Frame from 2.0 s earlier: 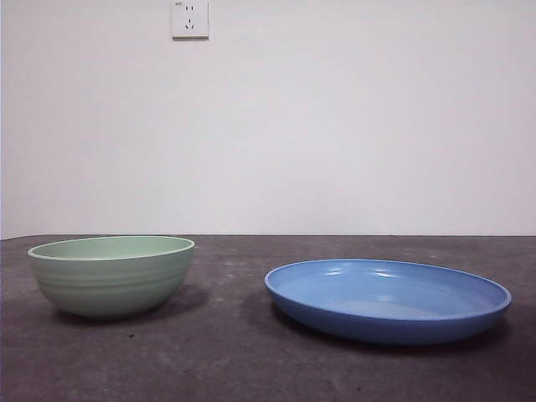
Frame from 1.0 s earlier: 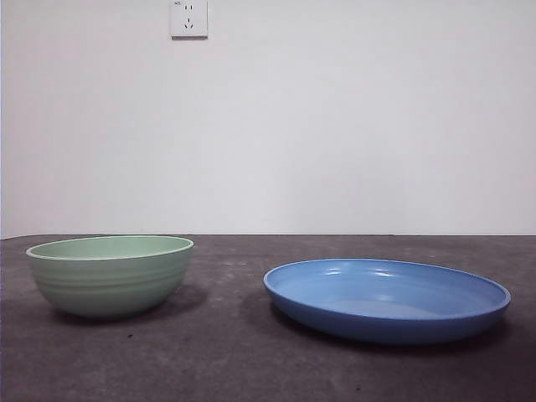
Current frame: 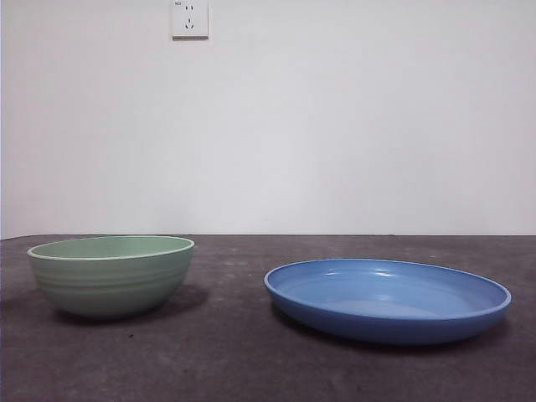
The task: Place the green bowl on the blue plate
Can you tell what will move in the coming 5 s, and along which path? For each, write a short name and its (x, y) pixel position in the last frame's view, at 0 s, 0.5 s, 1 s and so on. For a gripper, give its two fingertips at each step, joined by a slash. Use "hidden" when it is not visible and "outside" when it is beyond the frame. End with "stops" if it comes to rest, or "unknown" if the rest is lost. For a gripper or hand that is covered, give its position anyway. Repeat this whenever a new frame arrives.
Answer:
green bowl: (111, 276) (111, 276) (111, 276) (111, 276) (111, 276) (111, 276) (111, 276) (111, 276) (110, 276) (113, 265) (136, 226)
left gripper: outside outside outside (79, 9)/(81, 3) (65, 23)/(89, 1) (21, 122)/(93, 66) (2, 229)/(86, 200) (12, 280)/(92, 256) (29, 284)/(72, 272) (48, 268)/(59, 264) (70, 223)/(81, 221)

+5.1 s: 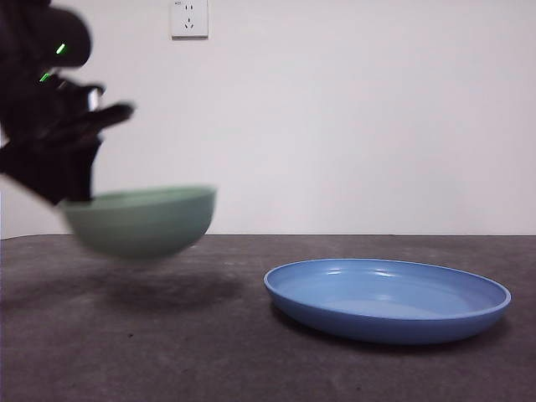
green bowl: (139, 221) (258, 155) (361, 225) (376, 263) (377, 273) stops
left gripper: (73, 218)/(84, 216) (197, 160)/(205, 157) (291, 227)/(301, 224) (303, 260)/(317, 256) (282, 240)/(323, 225) (233, 130)/(318, 95) outside outside outside outside outside

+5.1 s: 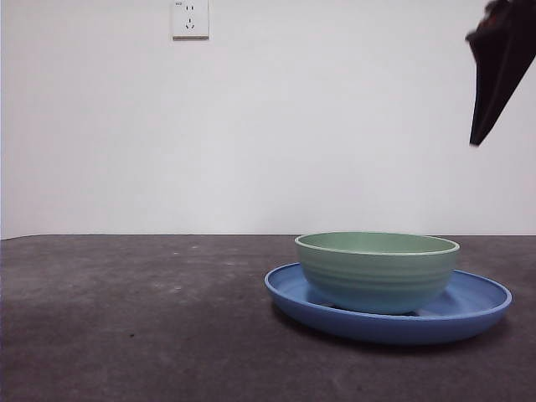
green bowl: (377, 273) (377, 273) (377, 273) (378, 273) (374, 261) (321, 225) (231, 226) (229, 270) stops
blue plate: (387, 301) (387, 301) (387, 301) (388, 302) (382, 290) (328, 252) (233, 256) (233, 298) stops
right gripper: (474, 145)/(534, 183) (477, 213)/(531, 251) (459, 264)/(503, 297) (453, 274)/(479, 293) (461, 289)/(471, 290) (411, 249)/(419, 251) (329, 251)/(339, 254) (327, 285)/(344, 292) (336, 197)/(380, 225) (407, 27)/(464, 57) outside

